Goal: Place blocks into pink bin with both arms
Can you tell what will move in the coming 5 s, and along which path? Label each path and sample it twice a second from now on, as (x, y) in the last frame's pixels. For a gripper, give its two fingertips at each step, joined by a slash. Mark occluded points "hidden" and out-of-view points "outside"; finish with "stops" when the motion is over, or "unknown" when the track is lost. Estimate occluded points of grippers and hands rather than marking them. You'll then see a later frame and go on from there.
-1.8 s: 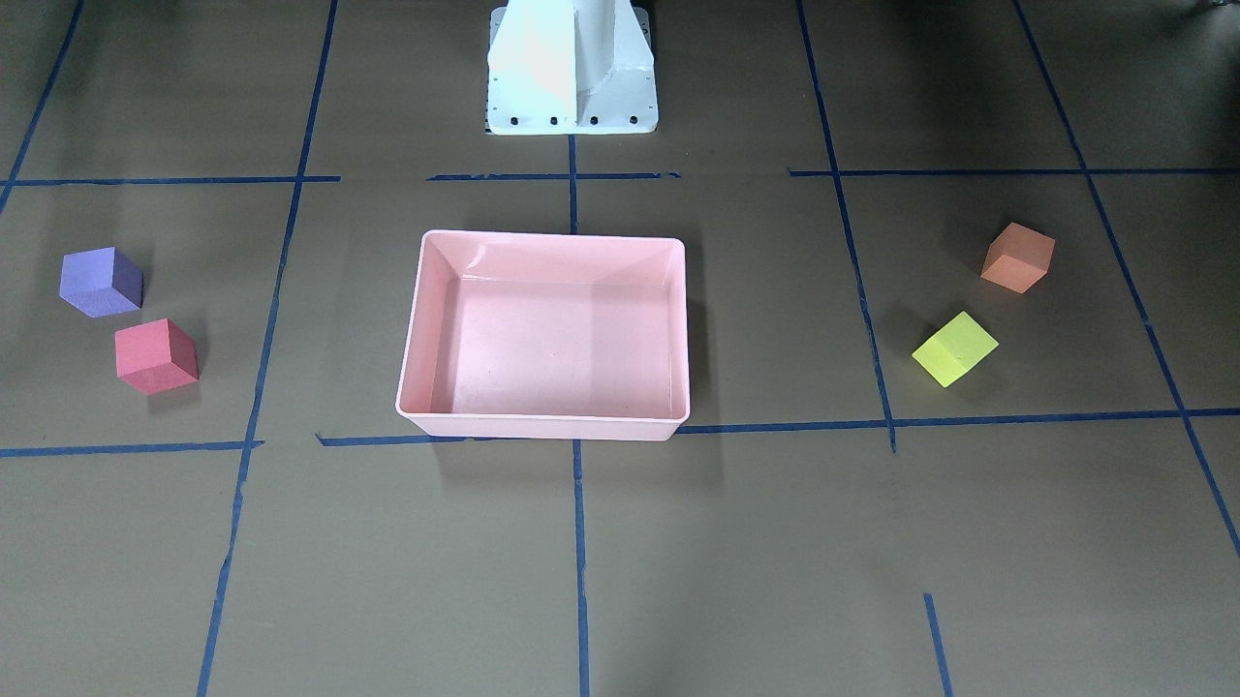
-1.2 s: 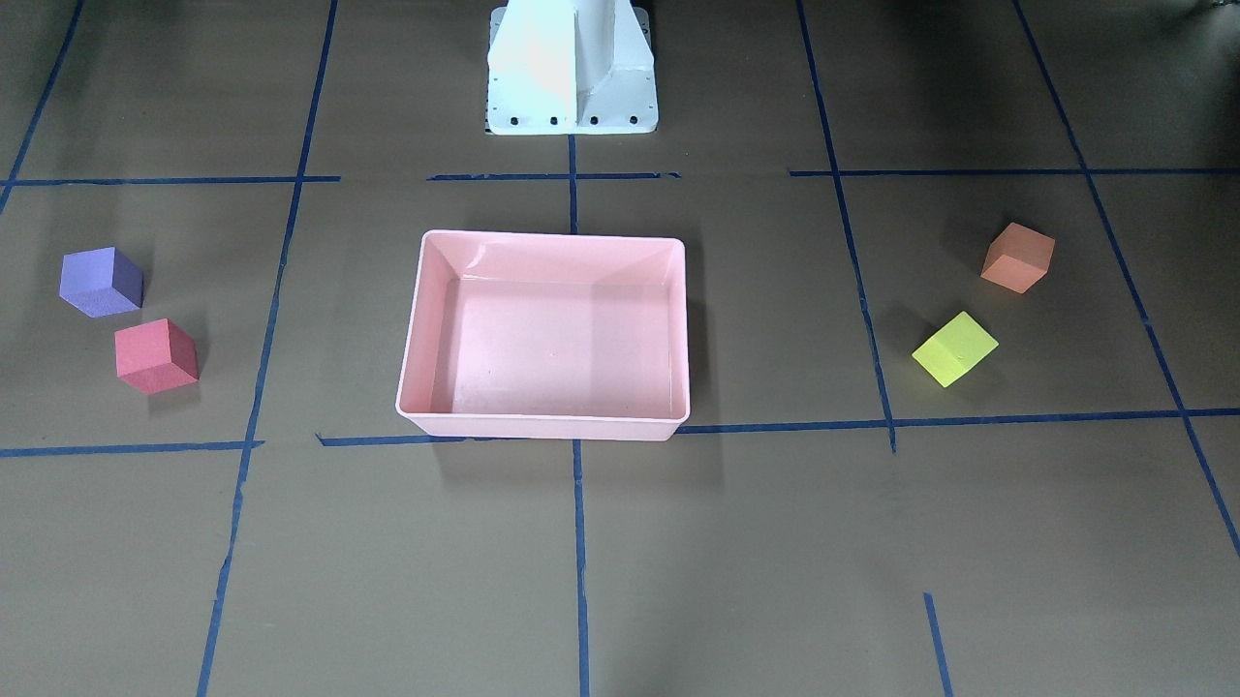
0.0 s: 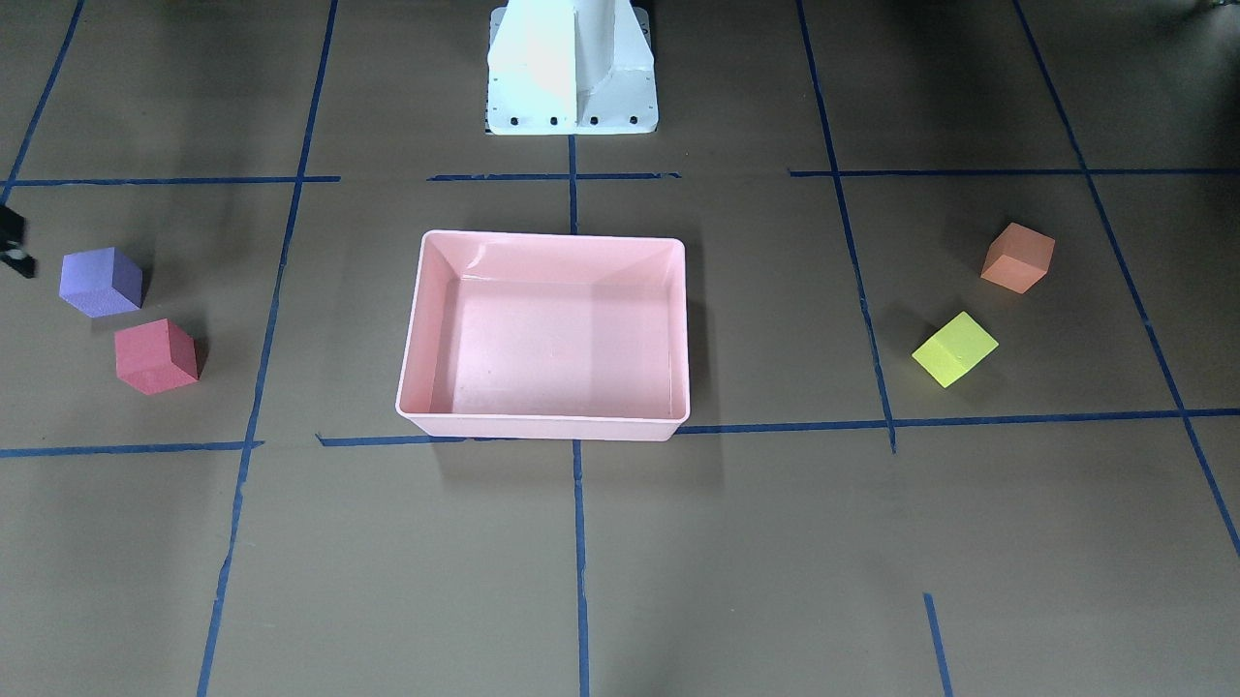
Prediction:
red block: (155, 356) (155, 356) (155, 356) (155, 356) (200, 352) (246, 347) (293, 343) (412, 328) (503, 327) (513, 359) (517, 372)
robot's left gripper: outside outside outside outside outside outside outside outside outside outside/(1219, 238) (1187, 307)/(1114, 264)
robot's right gripper: (34, 273)/outside (157, 326)/(73, 344) (177, 339)/(99, 356) (179, 342)/(103, 359) (193, 339)/(123, 356) (219, 332)/(169, 342) (325, 329)/(273, 330) (471, 292)/(419, 286) (532, 279)/(453, 267) (431, 305)/(341, 303) (201, 345)/(98, 362)

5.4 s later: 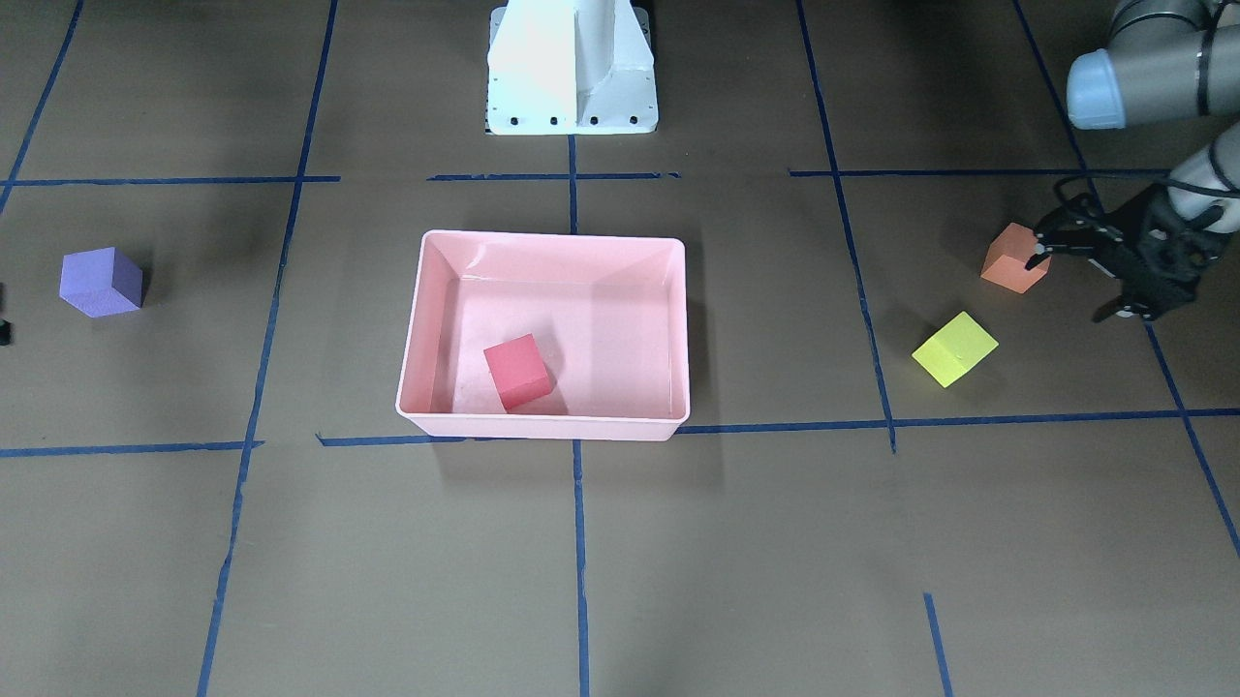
yellow block: (955, 348) (955, 348) (955, 348) (955, 348) (955, 348) (954, 349) (952, 350) (929, 343) (893, 331) (857, 318) (762, 309)
robot's left gripper: (1093, 319)/(1030, 271) (1034, 348)/(974, 304) (1000, 360)/(943, 316) (981, 357)/(925, 313) (996, 367)/(937, 325) (1000, 371)/(940, 330) (982, 366)/(926, 326) (959, 369)/(915, 335) (939, 357)/(903, 330) (880, 333)/(838, 309) (722, 282)/(676, 267)
robot's right gripper: (3, 335)/outside outside outside outside stops

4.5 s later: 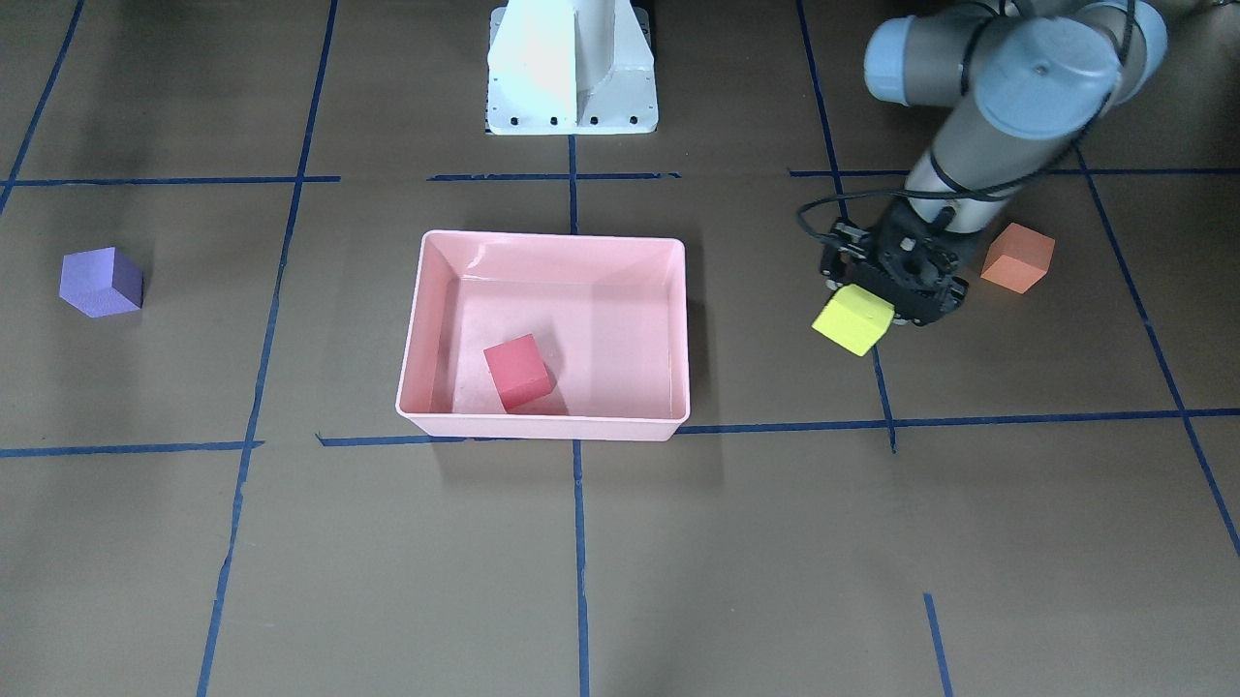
yellow block: (854, 318) (756, 309) (657, 300) (589, 294) stops
purple block: (101, 281) (101, 281) (101, 281) (101, 281) (101, 281) (101, 281) (101, 281) (109, 280) (137, 279) (165, 277) (257, 282)
robot's left gripper: (873, 331)/(831, 308) (712, 278)/(665, 263) (648, 232)/(571, 216) (654, 233)/(578, 217) (665, 238)/(590, 223) (669, 238)/(594, 224) (669, 238)/(594, 224) (675, 240)/(601, 227) (677, 241)/(603, 228) (681, 242)/(606, 229) (753, 260)/(683, 234)
robot's right gripper: outside outside outside outside (39, 232)/outside (98, 231)/(24, 244) (119, 245)/(47, 259) (133, 264)/(63, 279) (130, 276)/(83, 287) (168, 264)/(120, 277) (300, 260)/(246, 267)

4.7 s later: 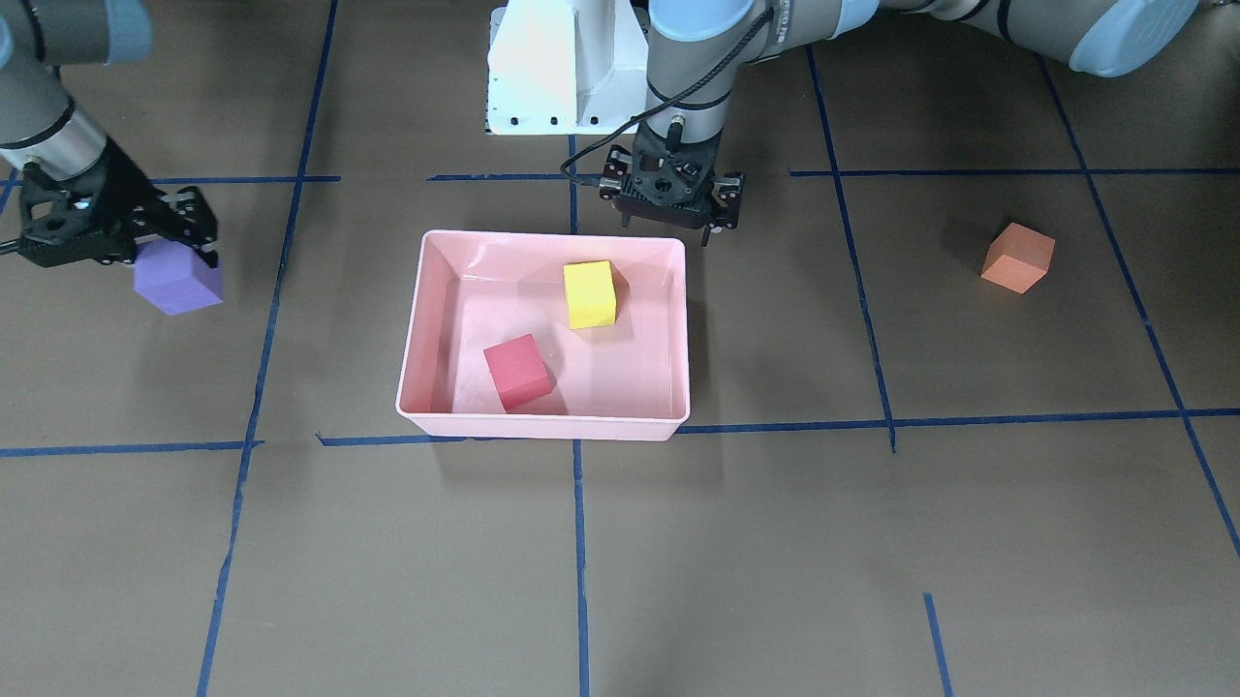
purple block: (176, 277) (310, 286) (444, 295) (493, 299) stops
orange block: (1017, 257) (1017, 257) (1017, 257) (1017, 257) (1017, 257) (1017, 257) (1017, 257) (1017, 257) (1013, 259) (998, 259) (955, 258)
robot's left gripper: (695, 245)/(623, 229) (809, 274)/(740, 243) (961, 292)/(892, 252) (1011, 279)/(945, 241) (1052, 266)/(989, 231) (1062, 272)/(997, 249) (1062, 275)/(998, 253) (1061, 275)/(998, 255) (1046, 275)/(985, 254) (1009, 273)/(970, 257) (975, 268)/(937, 252)
robot's right gripper: (209, 264)/(158, 275) (367, 247)/(313, 251) (498, 242)/(442, 240) (479, 231)/(400, 230) (393, 235)/(306, 242) (366, 237)/(278, 246) (364, 238)/(275, 246) (361, 239)/(272, 247) (360, 239)/(272, 247) (355, 239)/(267, 248) (261, 253)/(166, 270)

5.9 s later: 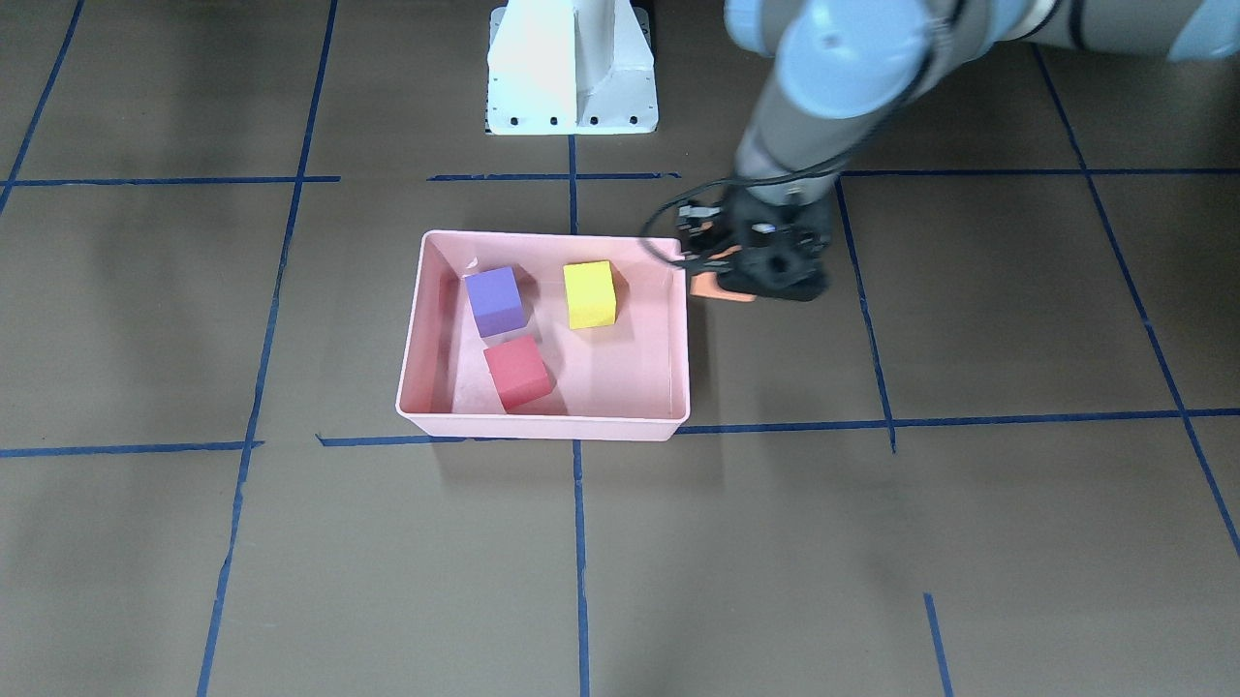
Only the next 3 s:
orange block: (725, 271) (619, 333) (589, 358) (598, 364) stops
robot's left gripper: (751, 280)/(699, 274) (669, 300)/(591, 298) (785, 313)/(704, 300) (1072, 346)/(986, 316) outside outside outside

